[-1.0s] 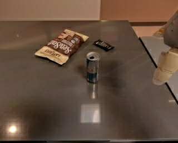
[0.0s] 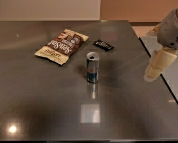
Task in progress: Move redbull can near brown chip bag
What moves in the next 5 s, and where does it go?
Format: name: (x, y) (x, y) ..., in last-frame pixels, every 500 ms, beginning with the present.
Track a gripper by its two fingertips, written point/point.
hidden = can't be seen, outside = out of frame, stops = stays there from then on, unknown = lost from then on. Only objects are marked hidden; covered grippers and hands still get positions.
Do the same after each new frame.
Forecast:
redbull can: (93, 67) (93, 67) (93, 67) (93, 67) (93, 67) (93, 67) (93, 67) (93, 66) (92, 63) (90, 58) (86, 52)
robot gripper: (147, 80)/(147, 34) (138, 79)/(139, 36) (130, 78)/(133, 38) (122, 78)/(126, 40) (113, 79)/(118, 42) (104, 80)/(109, 44) (96, 77)/(101, 47) (90, 73)/(95, 50) (88, 66)/(93, 53) (86, 60)/(91, 48) (83, 53)/(87, 42)

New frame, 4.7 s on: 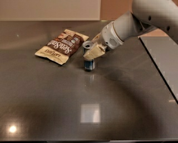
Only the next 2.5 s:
redbull can: (89, 56) (85, 50) (82, 47) (79, 45) stops
robot gripper: (85, 58)/(90, 46) (81, 51)/(86, 40) (78, 48)/(83, 37) (76, 46)/(80, 35) (75, 46)/(79, 35) (73, 49)/(79, 33)

